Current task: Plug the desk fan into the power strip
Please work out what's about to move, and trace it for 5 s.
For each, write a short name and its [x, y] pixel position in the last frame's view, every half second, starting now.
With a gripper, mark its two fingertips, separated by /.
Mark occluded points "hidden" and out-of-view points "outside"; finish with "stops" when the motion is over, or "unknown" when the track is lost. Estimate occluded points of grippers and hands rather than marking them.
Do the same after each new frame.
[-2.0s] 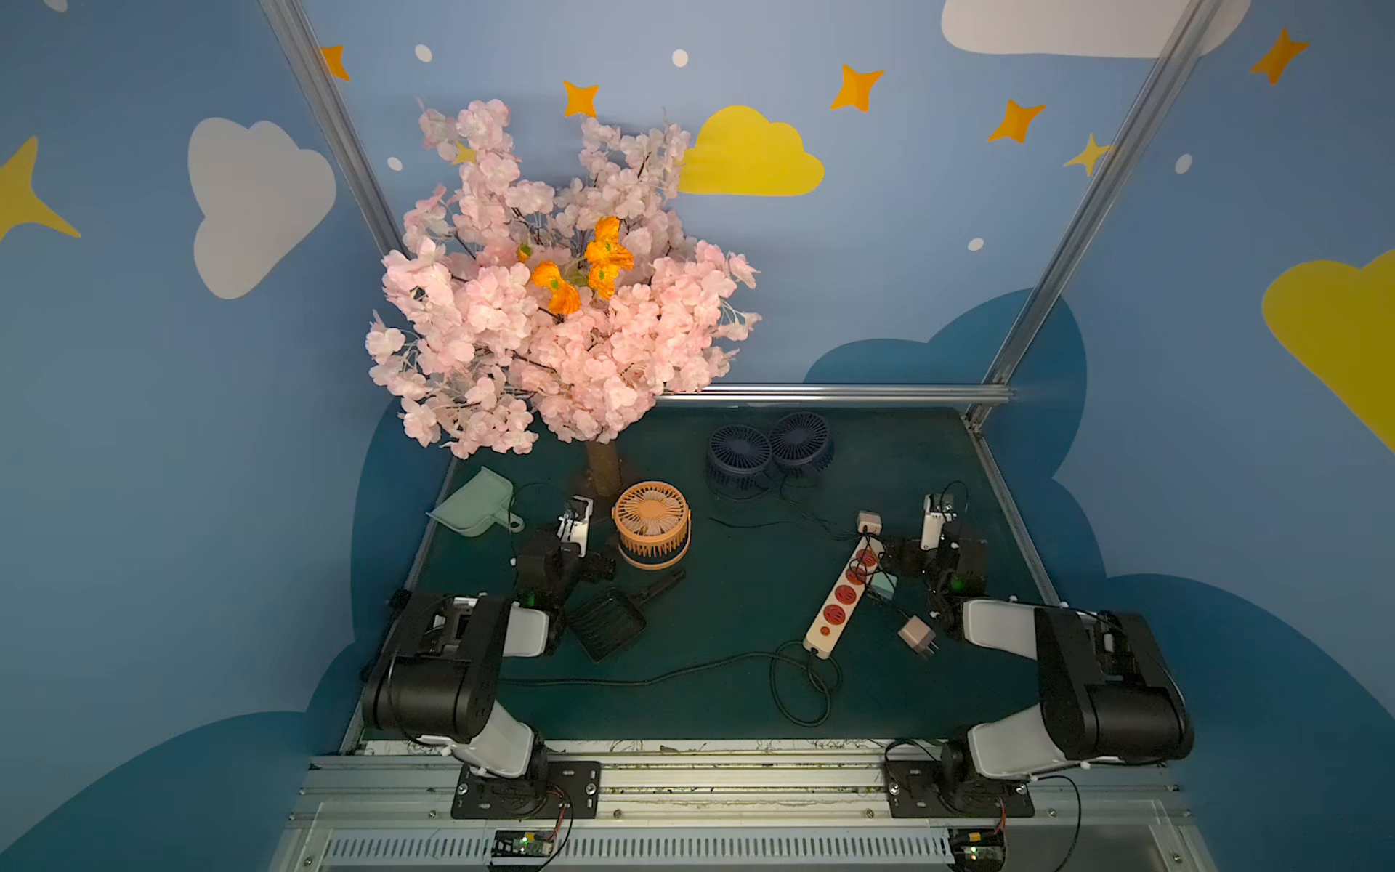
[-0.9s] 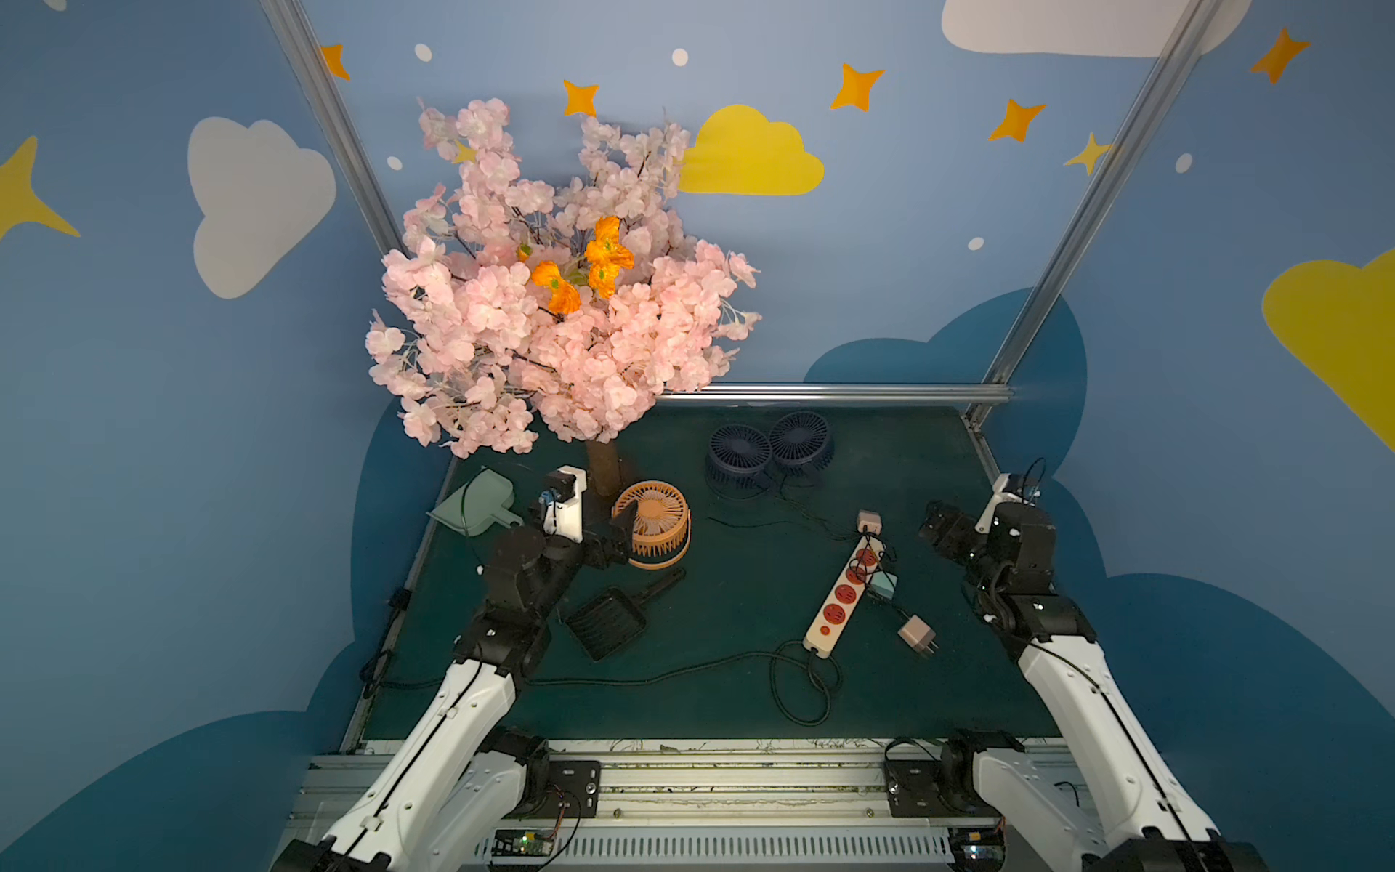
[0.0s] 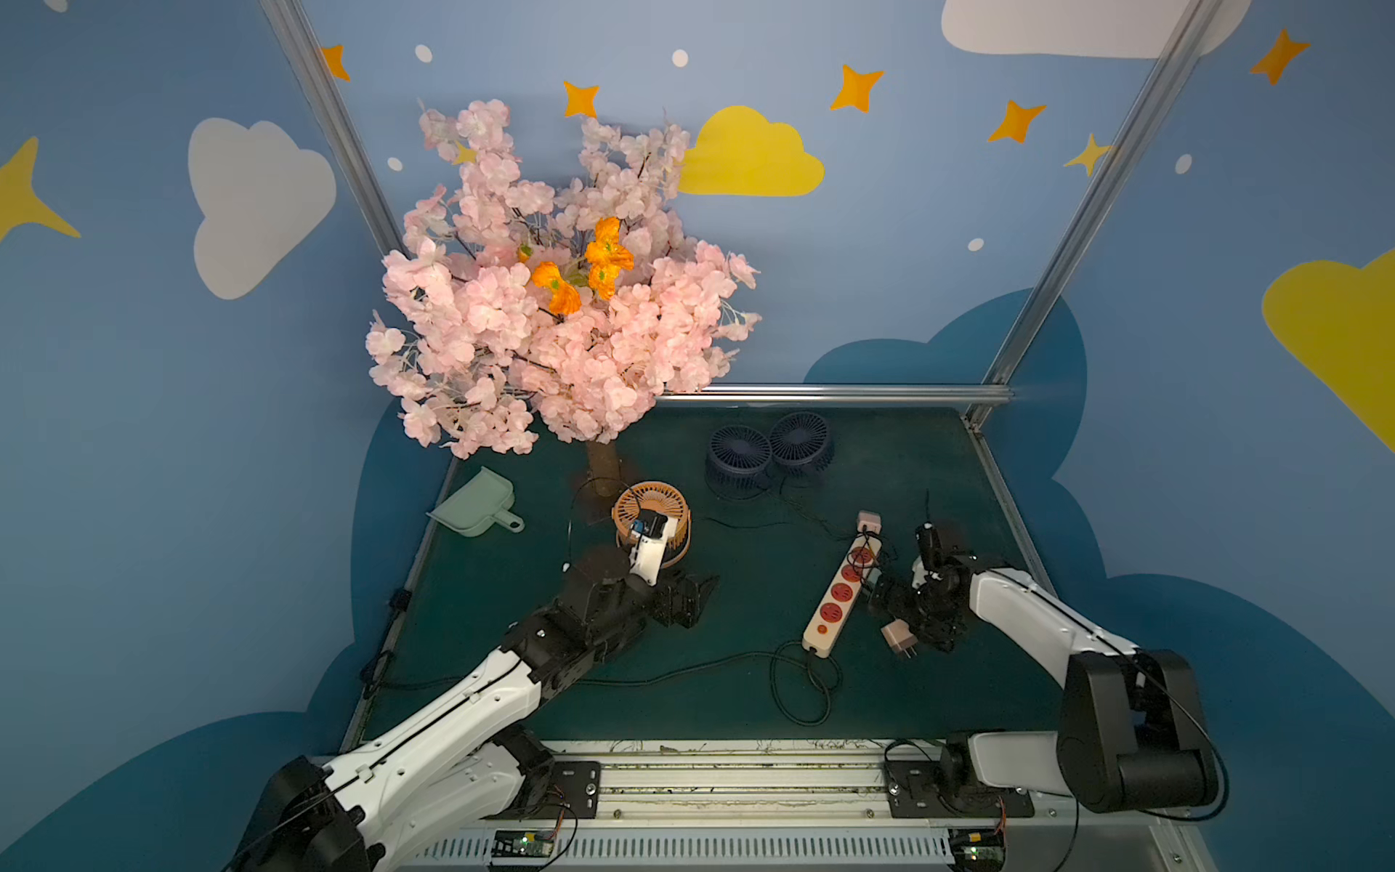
pink plug adapter: [898, 637] [876, 641] [873, 643] [894, 617] [917, 564] [905, 549] [883, 538] [830, 515] [806, 508] [819, 522] [822, 533]
pink plug adapter: [870, 523] [870, 523] [870, 523] [871, 523] [877, 534] [864, 530] [862, 533] [843, 539] hidden hidden hidden
left gripper: [717, 578]/[697, 619] [721, 580]/[702, 621] [727, 582]/[707, 623] [763, 587]/[742, 625] [865, 590]/[839, 624] [896, 577]/[871, 608] [897, 553]/[875, 585] [849, 517]/[836, 544] [825, 508]/[819, 527] [836, 524]/[828, 540] [837, 538]/[830, 549]
right gripper: [881, 584]/[876, 610] [870, 591]/[865, 615] [873, 603]/[869, 616] [906, 584]/[902, 595] [943, 540]/[939, 548] [936, 527]/[931, 536] [918, 519]/[916, 532] [889, 501]/[896, 523] [847, 494]/[854, 518] [821, 501]/[830, 527] [816, 514]/[828, 534]

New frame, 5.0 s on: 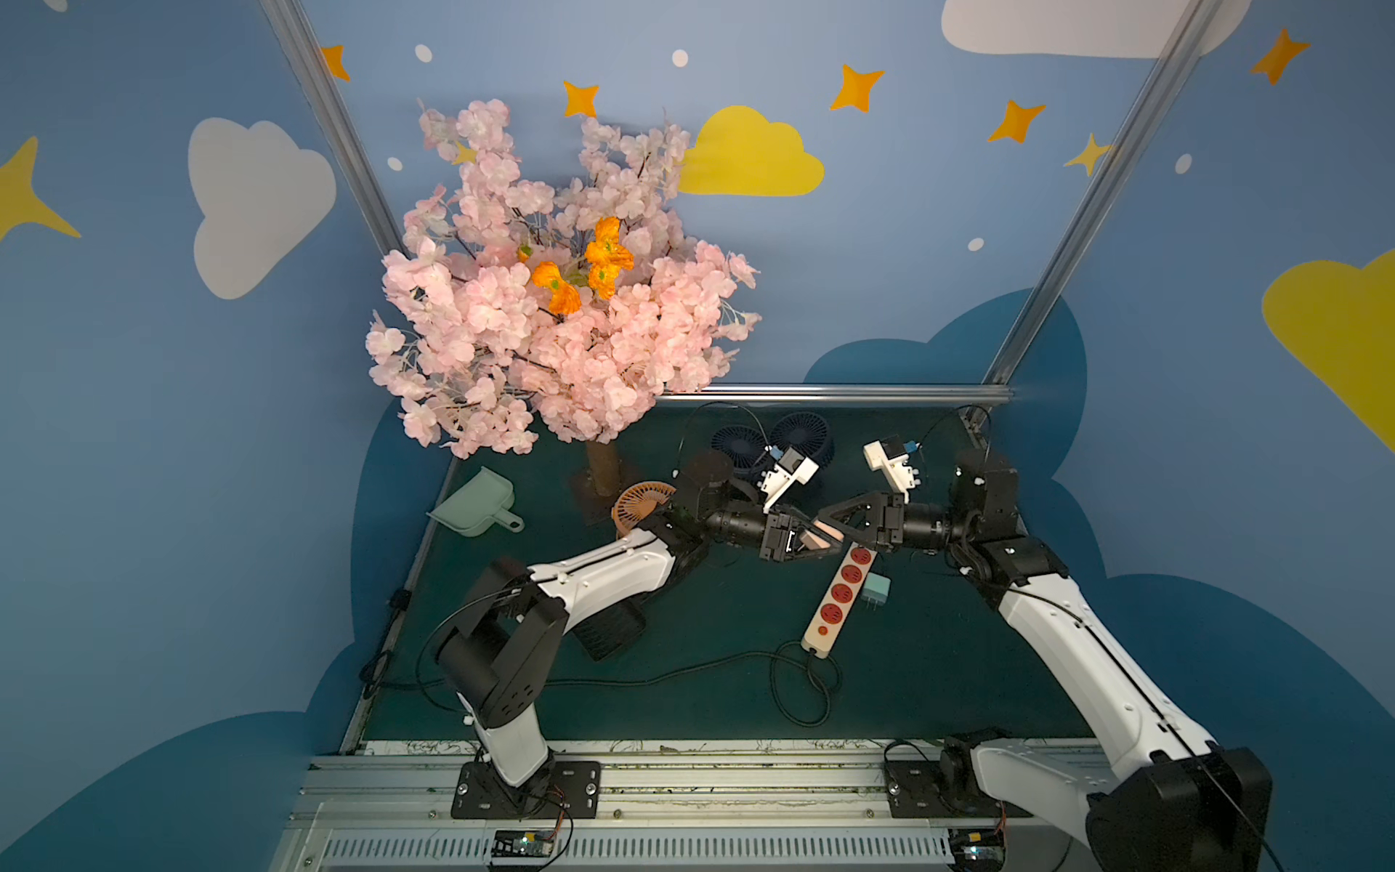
left gripper: [837, 538]/[830, 549] [837, 541]/[830, 552] [815, 548]/[808, 563] [792, 555]/[785, 574] [810, 605]/[803, 626] [809, 626]/[800, 646] stops
right gripper: [815, 514]/[828, 534] [815, 521]/[824, 536] [821, 516]/[829, 532] [828, 511]/[834, 528] [830, 536]/[837, 553] [828, 574]/[840, 586] [828, 586]/[844, 597] [825, 598]/[843, 609] stops

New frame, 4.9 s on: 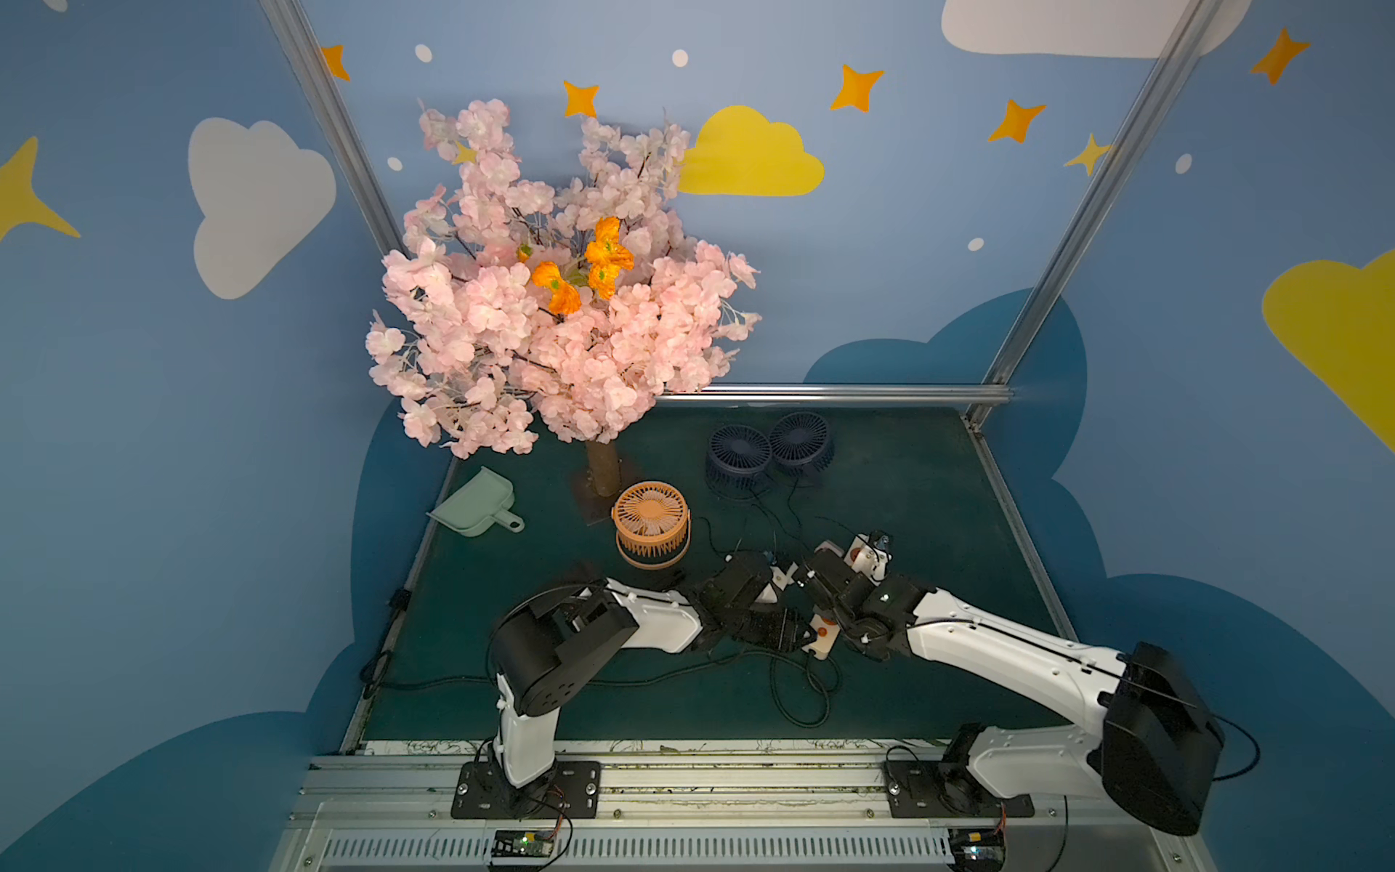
left gripper: [817, 632]/[806, 650] [817, 632]/[806, 650] [817, 632]/[806, 650] [817, 634]/[806, 650] [816, 634]/[805, 651] [814, 634]/[803, 651] [807, 625]/[796, 643] [799, 601]/[788, 621] [796, 580]/[785, 602] [780, 581]/[769, 603] [769, 584]/[758, 606]
right gripper: [824, 604]/[841, 613] [824, 604]/[841, 613] [822, 604]/[839, 615] [820, 608]/[837, 619] [818, 608]/[835, 619] [817, 609]/[836, 620] [824, 593]/[846, 611] [860, 549]/[872, 581] [841, 508]/[859, 536] [818, 527]/[846, 549] [807, 552]/[836, 569]

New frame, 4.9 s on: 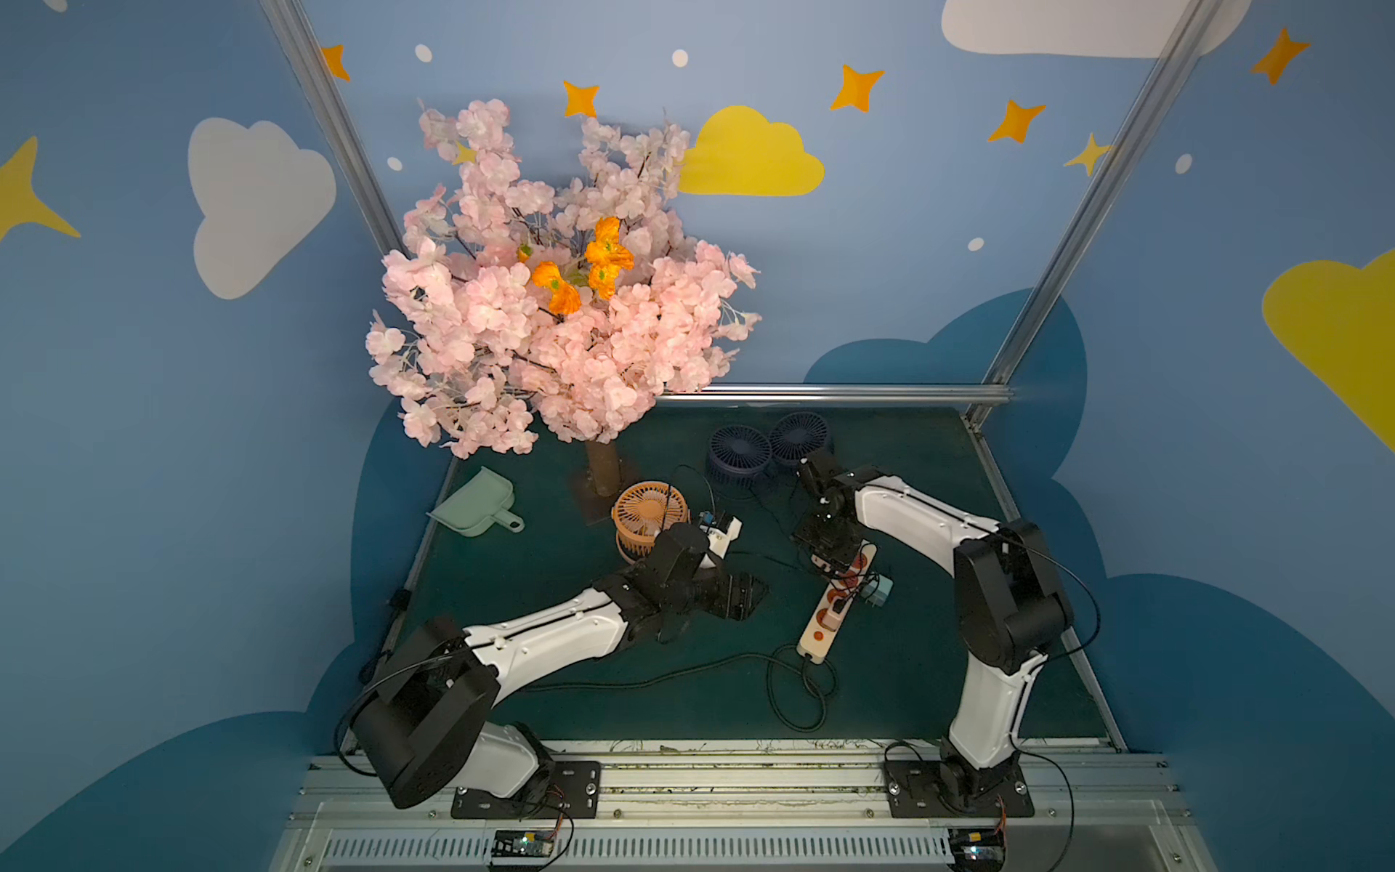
pink plug adapter: [826, 558] [824, 558] [823, 558] [822, 558] hidden [776, 544] [772, 548] [777, 535] [785, 512] [794, 510] [803, 508]
left gripper: [769, 584]/[758, 606] [763, 584]/[752, 606] [758, 583]/[747, 606] [754, 568]/[744, 592] [753, 526]/[747, 550] [762, 525]/[759, 548] [771, 532]/[768, 551] [779, 522]/[772, 538] [787, 499]/[776, 517] [794, 497]/[783, 515] [803, 495]/[792, 513]
right gripper: [806, 552]/[837, 569] [809, 554]/[833, 567] [809, 554]/[831, 567] [801, 551]/[821, 564] [778, 540]/[790, 555] [770, 542]/[781, 555] [766, 546]/[777, 562] [796, 524]/[805, 544] [843, 489]/[849, 513] [827, 505]/[834, 531] [815, 503]/[816, 525]

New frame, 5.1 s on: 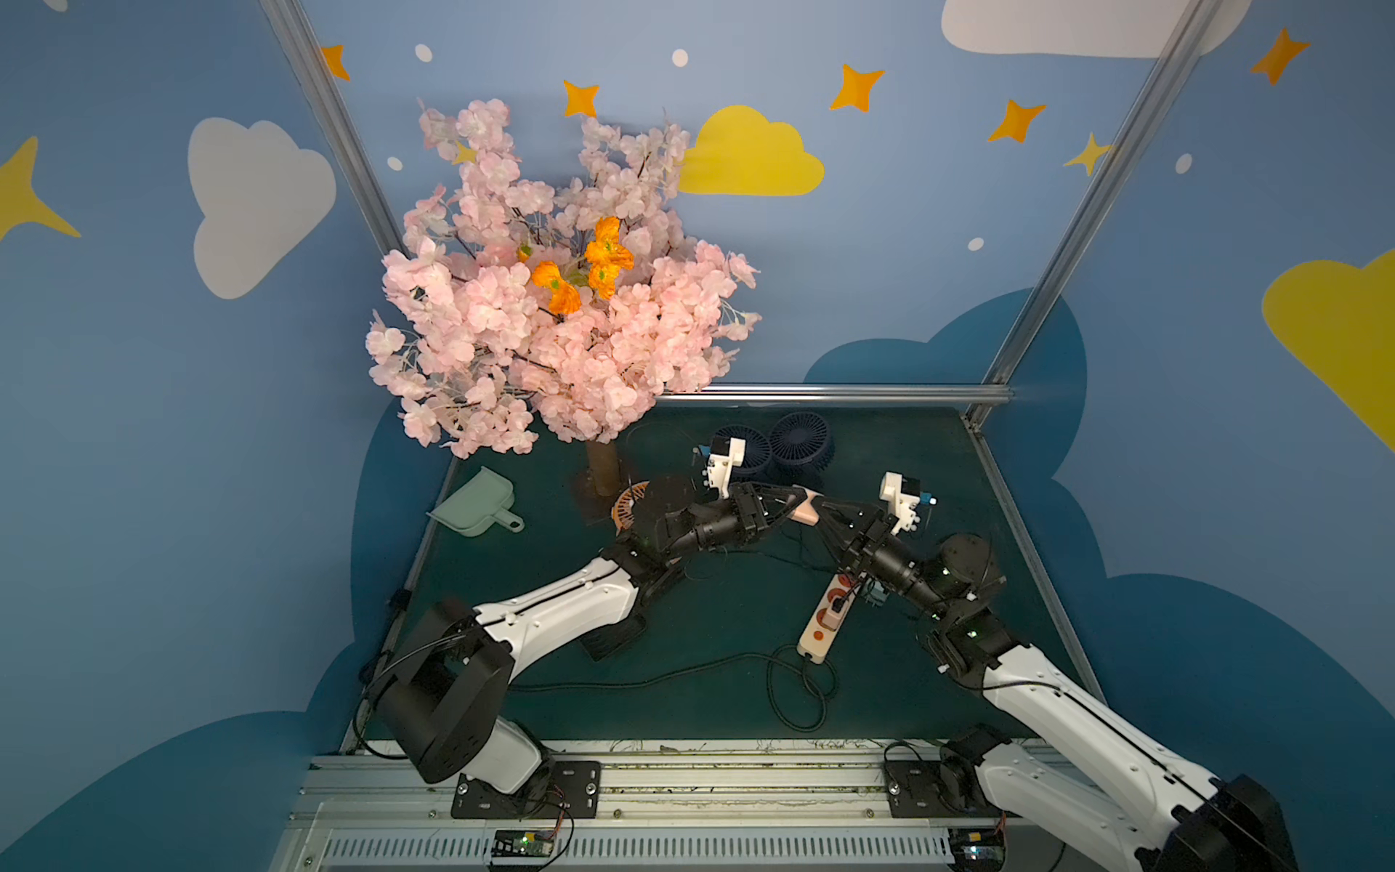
pink plug adapter: [804, 508] [813, 501] [828, 514] [858, 537] hidden hidden hidden hidden hidden hidden hidden
left gripper: [804, 495]/[793, 512] [813, 488]/[802, 508] [805, 511]/[792, 531] [812, 584]/[804, 606] [819, 628]/[809, 647] [820, 641]/[807, 657] stops
right gripper: [813, 501]/[813, 523] [820, 497]/[822, 514] [833, 508]/[835, 526] [857, 529]/[861, 547] [854, 543]/[868, 557] [856, 547]/[873, 560] [853, 556]/[871, 569] [849, 560]/[867, 572] stops

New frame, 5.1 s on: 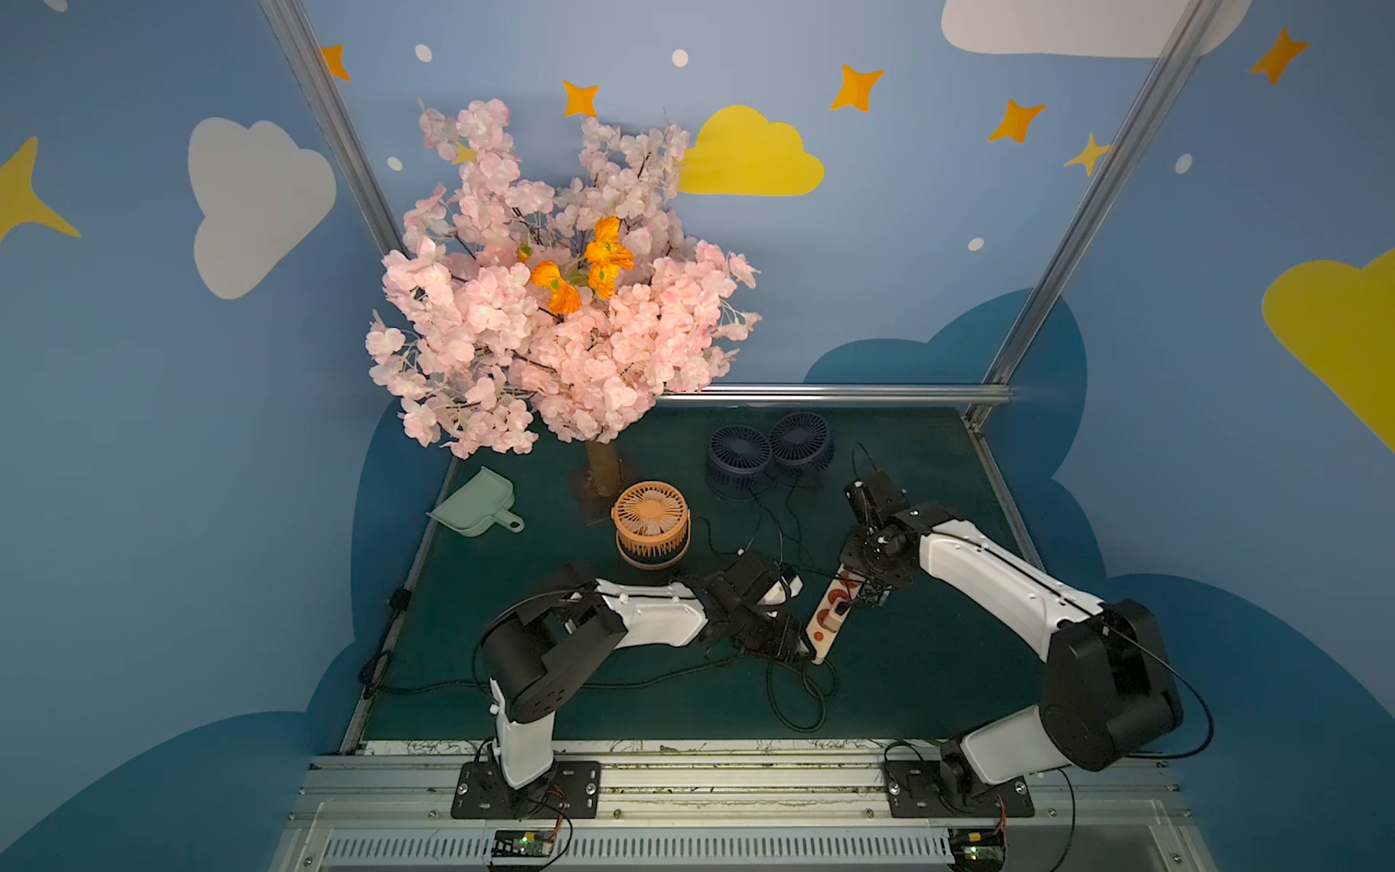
right gripper: [844, 562]/[863, 573] [843, 563]/[863, 574] [841, 564]/[861, 575] [843, 563]/[863, 573] [841, 565]/[861, 576] [841, 565]/[861, 576] [840, 565]/[859, 576] [839, 565]/[859, 576] [835, 567]/[855, 578] [828, 579]/[847, 590] [820, 595]/[839, 606]

